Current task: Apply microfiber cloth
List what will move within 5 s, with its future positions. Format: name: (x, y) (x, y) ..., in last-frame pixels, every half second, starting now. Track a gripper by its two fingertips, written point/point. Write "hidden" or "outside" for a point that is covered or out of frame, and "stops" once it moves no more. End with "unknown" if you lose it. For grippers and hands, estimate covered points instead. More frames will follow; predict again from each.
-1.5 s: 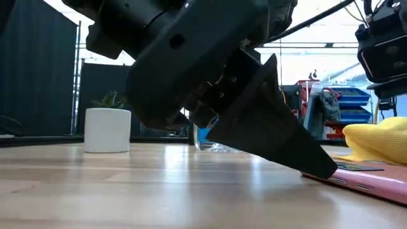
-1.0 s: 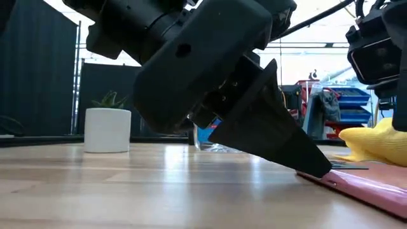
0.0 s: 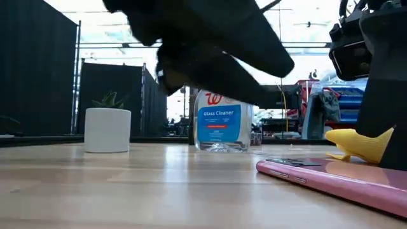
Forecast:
pink smartphone: (348, 179) (356, 172) (365, 165) (367, 140) (342, 47) (311, 104) (300, 139) (296, 158) (299, 177) stops
yellow microfiber cloth: (375, 144) hidden hidden hidden (369, 144) stops
left gripper: (288, 70)/(270, 104) (303, 106)/(278, 129) (317, 142)/(285, 155) (334, 172)/(296, 177) (219, 50)/(160, 54) (169, 4)/(111, 6) (164, 1)/(106, 3) (165, 3)/(105, 3) (167, 6)/(106, 6) (203, 114)/(196, 116) (211, 144)/(203, 143)
right gripper: (364, 133)/(385, 167) (361, 135)/(363, 157) (359, 137)/(341, 147) (361, 125)/(322, 121) (347, 37)/(329, 28) (309, 111)/(300, 96) (309, 148)/(287, 127) (319, 165)/(280, 139) (336, 43)/(331, 39) outside outside

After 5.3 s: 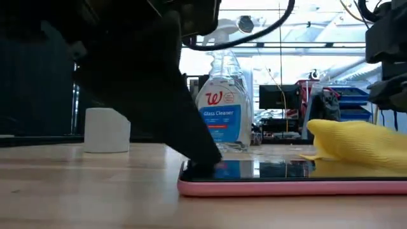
pink smartphone: (299, 177) (300, 177) (301, 177) (301, 177) (301, 177) (301, 177) (301, 177) (301, 177) (296, 178) (290, 178) (289, 178)
yellow microfiber cloth: (364, 144) (345, 144) (327, 144) (308, 143) (304, 137) (300, 130) (331, 106) (286, 114) (288, 93) (302, 54) (236, 92)
left gripper: (215, 161)/(207, 159) (219, 162)/(211, 160) (222, 164)/(215, 162) (226, 165)/(218, 163) (227, 166)/(219, 163) (228, 166)/(220, 163) (228, 166)/(220, 163) (229, 168)/(221, 164) (218, 129)/(210, 128) (203, 81)/(195, 83) (205, 144)/(197, 144)
right gripper: outside outside outside (337, 143)/(321, 140) (343, 143)/(327, 139) (349, 143)/(333, 139) (373, 93)/(358, 88) (302, 123)/(289, 118) (295, 95)/(283, 90) (299, 35)/(286, 32) (237, 73)/(225, 70)

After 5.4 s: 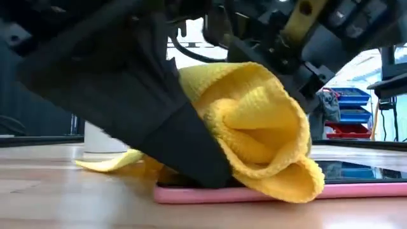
pink smartphone: (285, 180) (293, 193) (293, 193) (293, 193) (293, 193) (293, 193) (293, 193) (293, 193) (293, 193) (310, 193) (340, 192)
yellow microfiber cloth: (238, 130) (302, 130) (320, 136) (338, 141) (349, 144) (331, 137) (378, 143) (381, 147) (384, 150) stops
left gripper: (224, 183)/(215, 177) (228, 181)/(220, 176) (231, 178)/(223, 174) (234, 174)/(225, 171) (237, 171)/(229, 169) (241, 171)/(233, 169) (211, 141)/(202, 141) (182, 151)/(166, 152) (153, 161)/(129, 163) (182, 171)/(164, 171) (251, 181)/(245, 177)
right gripper: (232, 137)/(221, 134) (324, 137)/(310, 132) outside outside outside (401, 143)/(385, 139) outside outside outside outside (406, 213)/(402, 172)

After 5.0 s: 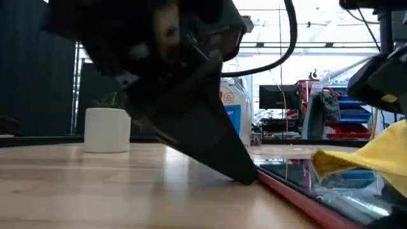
pink smartphone: (340, 192) (335, 192) (311, 194) (234, 178) (234, 178) (237, 177) (237, 177) (237, 177) (277, 177) (290, 175) (262, 172)
yellow microfiber cloth: (385, 151) (385, 151) (385, 151) (385, 151) (385, 151) (385, 151) (378, 159) (321, 127) (345, 141) (356, 149) (347, 149)
left gripper: (251, 181)/(245, 177) (225, 163)/(221, 161) (238, 164)/(233, 162) (250, 147)/(242, 146) (186, 67)/(113, 75) (202, 169)/(194, 167) (200, 169)/(193, 167) (200, 169)/(193, 167) (192, 180)/(185, 178) (201, 175)/(194, 173) (235, 146)/(228, 144)
right gripper: (406, 213)/(402, 172) (406, 213)/(401, 172) (386, 211)/(374, 182) (324, 162)/(317, 156) (356, 92)/(352, 87) (376, 137)/(371, 132) (406, 162)/(401, 153) (267, 89)/(256, 84) (311, 130)/(301, 125) (323, 154)/(313, 149) (289, 153)/(278, 146)

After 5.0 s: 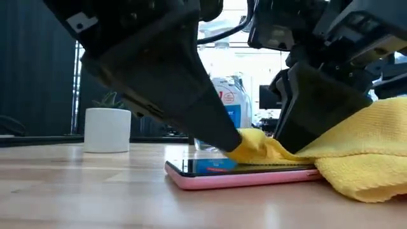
pink smartphone: (262, 172) (263, 172) (264, 172) (263, 172) (259, 170) (254, 169) stops
yellow microfiber cloth: (347, 149) (355, 148) (364, 148) (370, 147) (373, 146) stops
left gripper: (235, 146)/(228, 144) (233, 154)/(225, 152) (230, 162)/(222, 160) (224, 166)/(217, 164) (215, 164)/(207, 163) (204, 162)/(198, 161) (193, 160)/(187, 159) (190, 38)/(182, 36) (210, 39)/(181, 36) (214, 42)/(174, 39) (196, 46)/(159, 45)
right gripper: (289, 153)/(278, 146) (308, 152)/(297, 145) (327, 150)/(316, 144) (345, 147)/(335, 142) (360, 144)/(353, 136) (369, 136)/(358, 129) (351, 109)/(312, 111) (337, 46)/(303, 60) (316, 42)/(316, 62) (306, 43)/(325, 65) (313, 50)/(330, 72)

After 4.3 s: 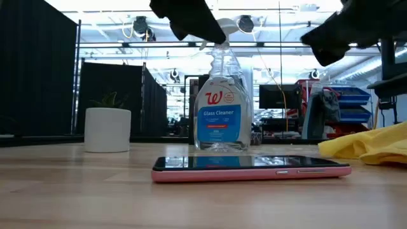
left gripper: (222, 40)/(180, 36) (203, 45)/(165, 42) (185, 49)/(150, 48) (166, 53)/(135, 54) (142, 54)/(117, 61) (118, 54)/(98, 69) (95, 54)/(79, 76) stops
right gripper: (303, 39)/(323, 63) (310, 47)/(328, 69) (316, 55)/(333, 75) (323, 63)/(338, 81) stops

